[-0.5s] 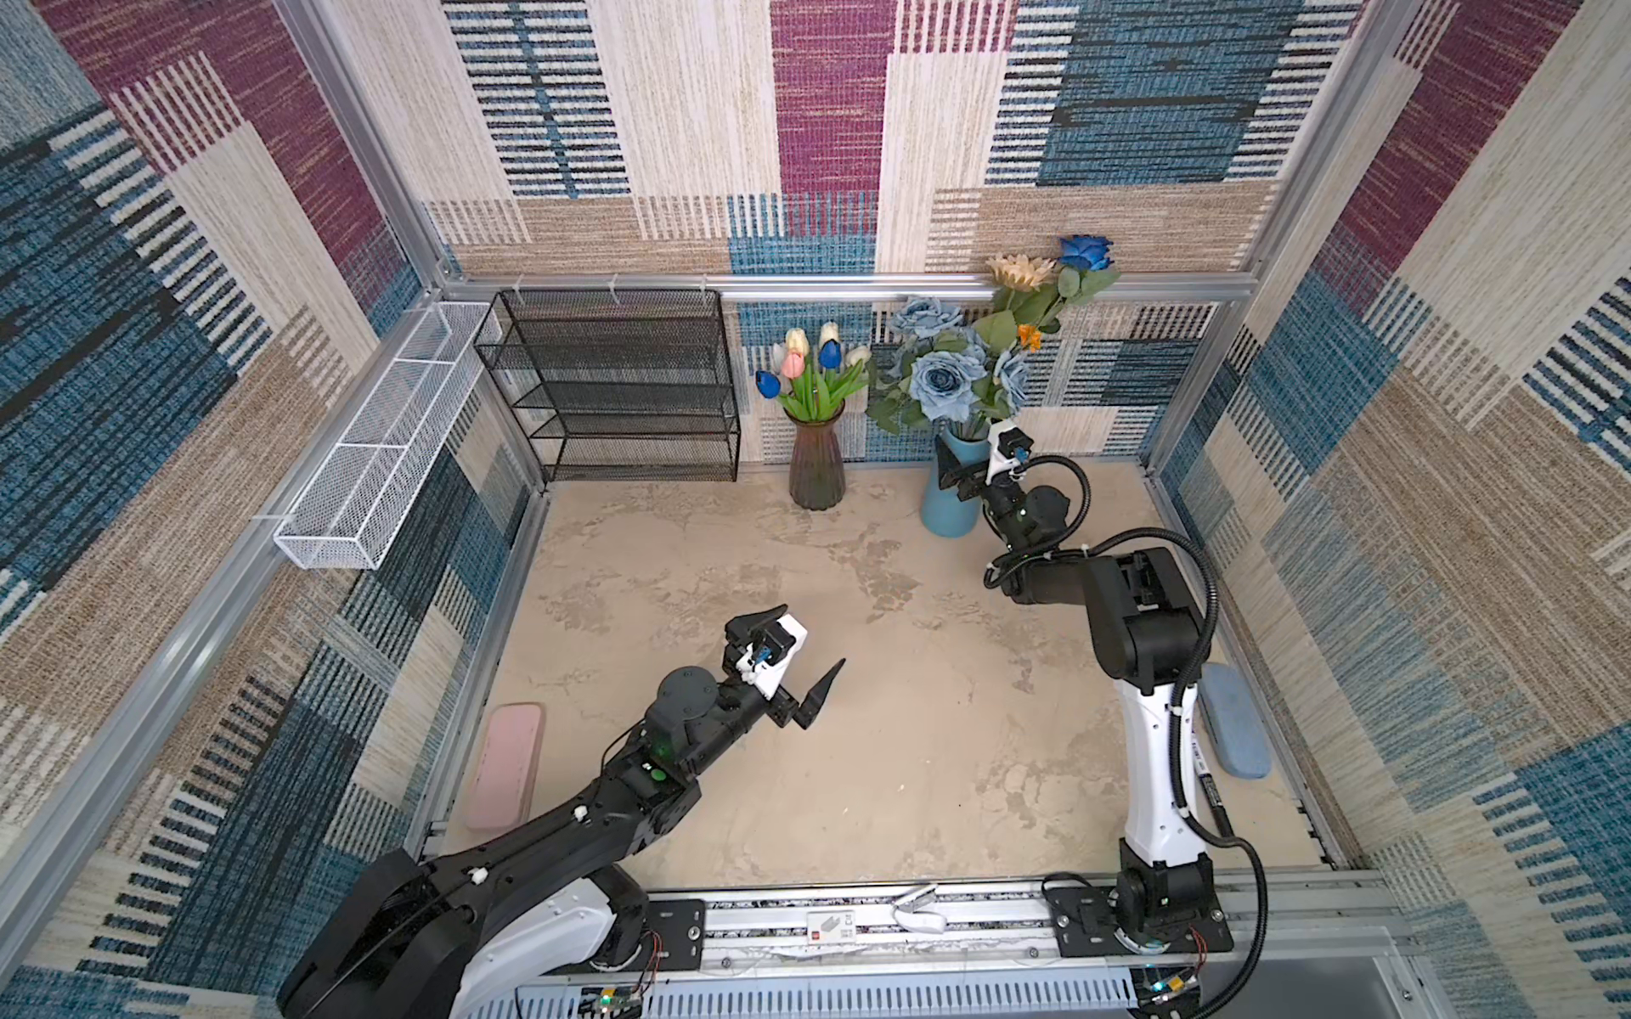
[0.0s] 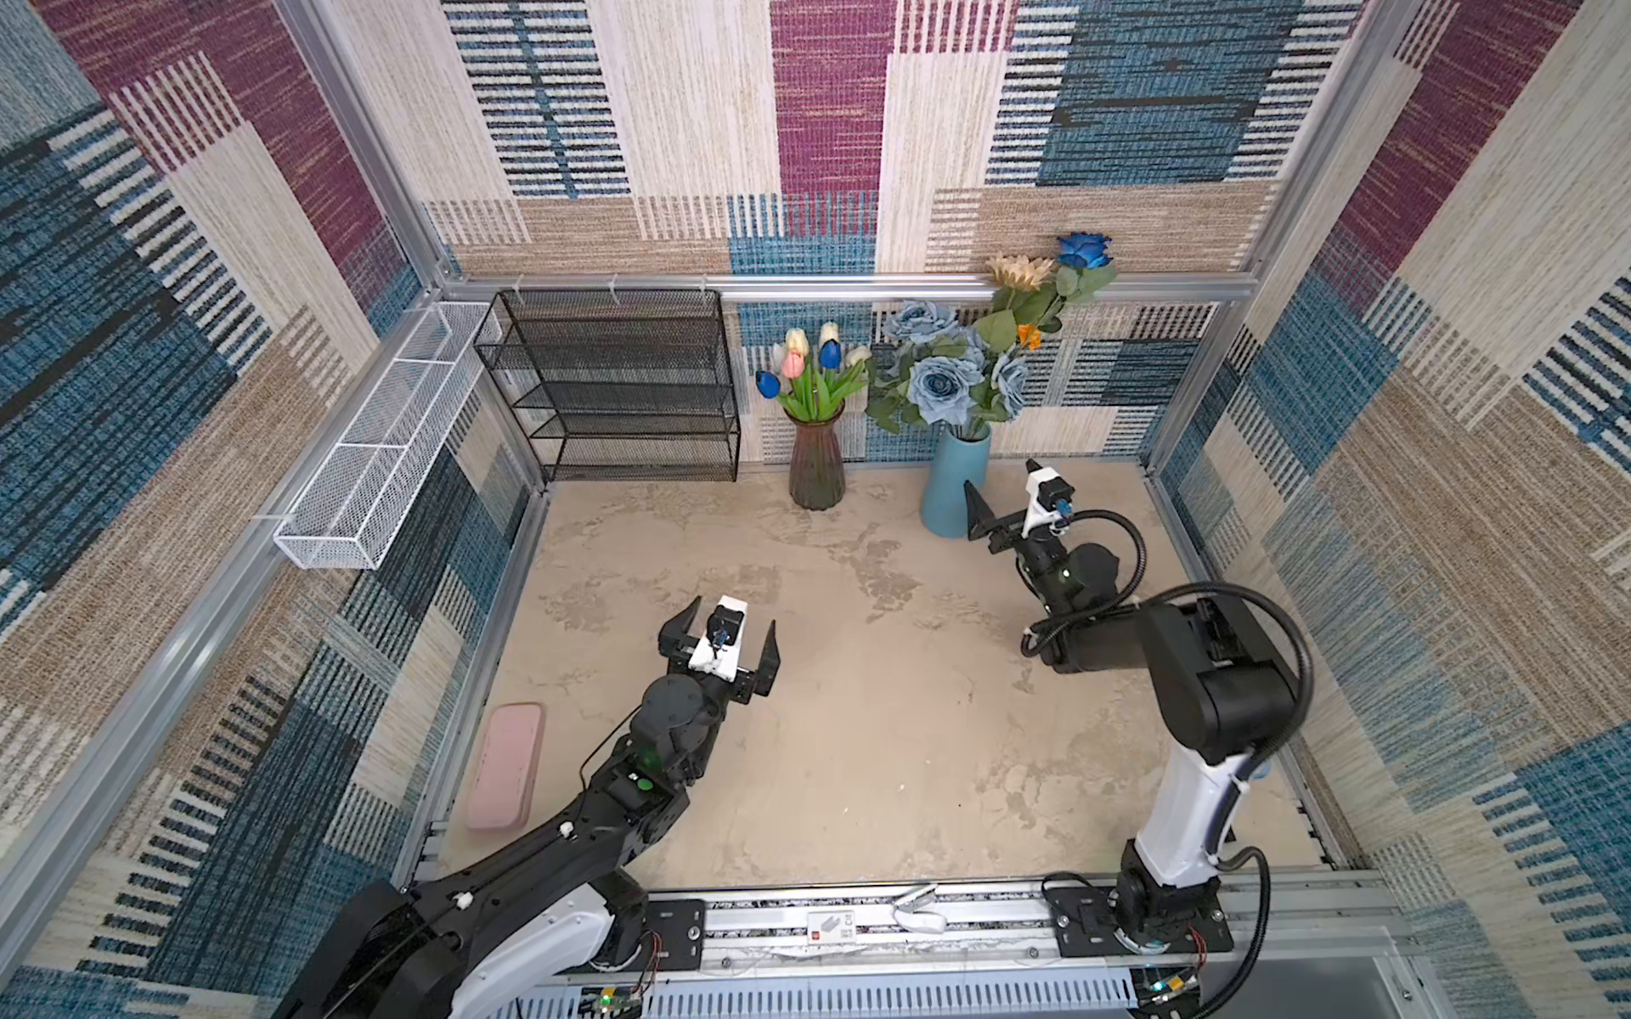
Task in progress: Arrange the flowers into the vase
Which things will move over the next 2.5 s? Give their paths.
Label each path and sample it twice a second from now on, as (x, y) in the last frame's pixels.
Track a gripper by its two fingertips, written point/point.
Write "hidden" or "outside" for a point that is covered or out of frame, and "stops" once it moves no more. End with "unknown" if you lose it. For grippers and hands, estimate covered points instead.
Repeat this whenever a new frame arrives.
robot's left gripper: (700, 600)/(770, 623) (590, 648)/(660, 637) (611, 637)/(677, 633) (602, 596)/(666, 594) (618, 611)/(680, 611) (620, 622)/(682, 623)
robot's right gripper: (968, 482)/(1027, 462) (1044, 558)/(1116, 560) (1061, 615)/(1132, 620) (1055, 588)/(1121, 589) stops

